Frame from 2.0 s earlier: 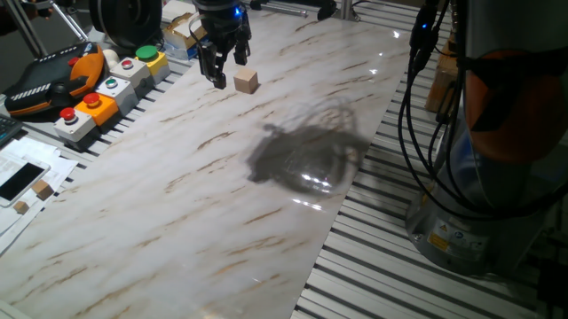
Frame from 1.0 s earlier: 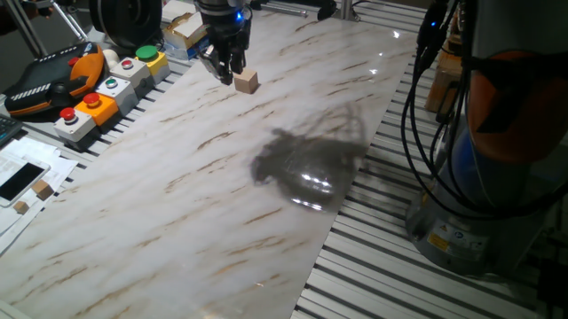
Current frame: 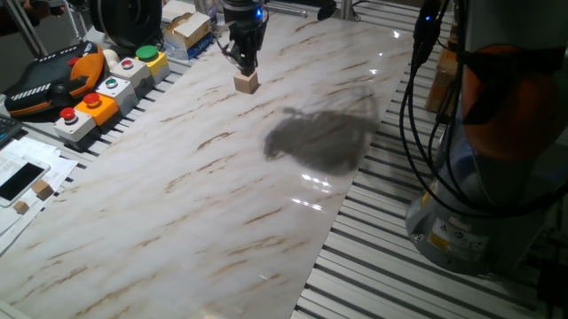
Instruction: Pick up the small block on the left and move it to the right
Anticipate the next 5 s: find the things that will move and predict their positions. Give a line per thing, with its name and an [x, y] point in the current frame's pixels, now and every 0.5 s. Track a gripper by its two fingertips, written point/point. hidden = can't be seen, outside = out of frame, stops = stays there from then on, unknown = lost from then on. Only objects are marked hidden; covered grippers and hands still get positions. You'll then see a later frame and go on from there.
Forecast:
black two-finger gripper: [248, 74]/[251, 70] [256, 74]/[259, 69] [257, 68]/[261, 64] [257, 66]/[261, 62] [257, 66]/[261, 62] [258, 66]/[262, 62] [261, 64]/[264, 60] [255, 65]/[260, 59] [251, 66]/[258, 58] [245, 69]/[259, 53] [244, 74]/[259, 56]

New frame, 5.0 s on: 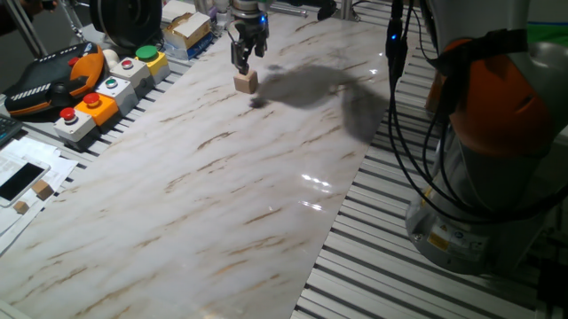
black two-finger gripper: [244, 74]/[259, 56] [243, 77]/[257, 59] [243, 79]/[257, 61] [242, 81]/[257, 63] [242, 83]/[255, 65] [241, 85]/[254, 67] [240, 87]/[253, 69] [240, 89]/[253, 71] stops

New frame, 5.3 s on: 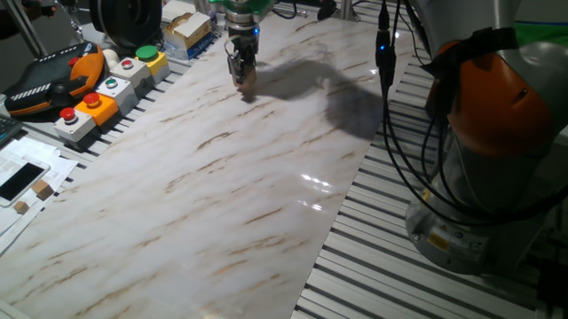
wooden cube: [245, 79] [240, 73] [239, 75] [236, 81] [233, 85] [233, 86] [233, 86] [221, 91] [210, 103] [200, 121] [193, 136]
black two-finger gripper: [240, 85]/[249, 73] [234, 79]/[245, 66] [232, 82]/[244, 69] [228, 86]/[241, 74] [225, 90]/[239, 78] [225, 91]/[238, 78] [225, 91]/[238, 79] [212, 96]/[226, 83] [201, 108]/[216, 95] [189, 127]/[206, 113] [183, 142]/[200, 127]

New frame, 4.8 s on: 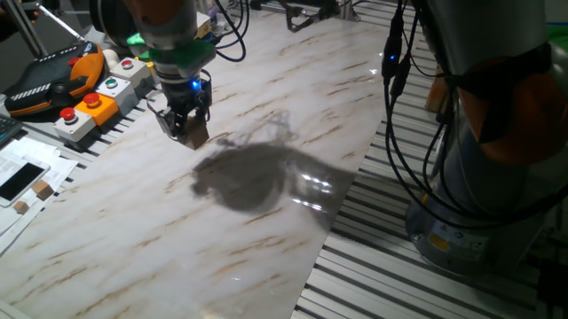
wooden cube: [193, 135] [193, 137] [192, 138] [187, 143] [179, 156] [172, 169] [169, 177] [169, 181] [169, 184] stops
black two-finger gripper: [183, 141]/[200, 126] [183, 143]/[200, 128] [181, 144]/[198, 129] [176, 149]/[193, 134] [167, 163]/[185, 146] [160, 177]/[178, 159] [158, 185]/[176, 167] [159, 189]/[177, 171] stops

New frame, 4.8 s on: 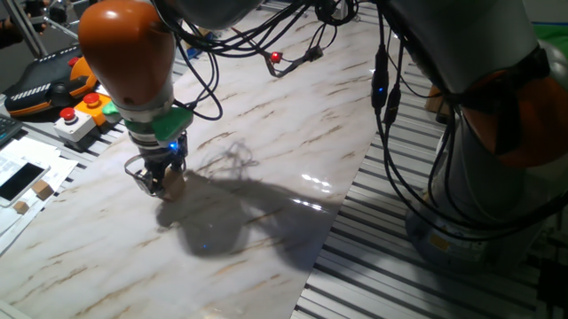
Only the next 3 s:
black two-finger gripper: [160, 194]/[177, 175] [158, 191]/[178, 171] [157, 183]/[177, 163] [160, 166]/[177, 148] [173, 129]/[183, 119] [184, 113]/[190, 107] [187, 109]/[192, 104]

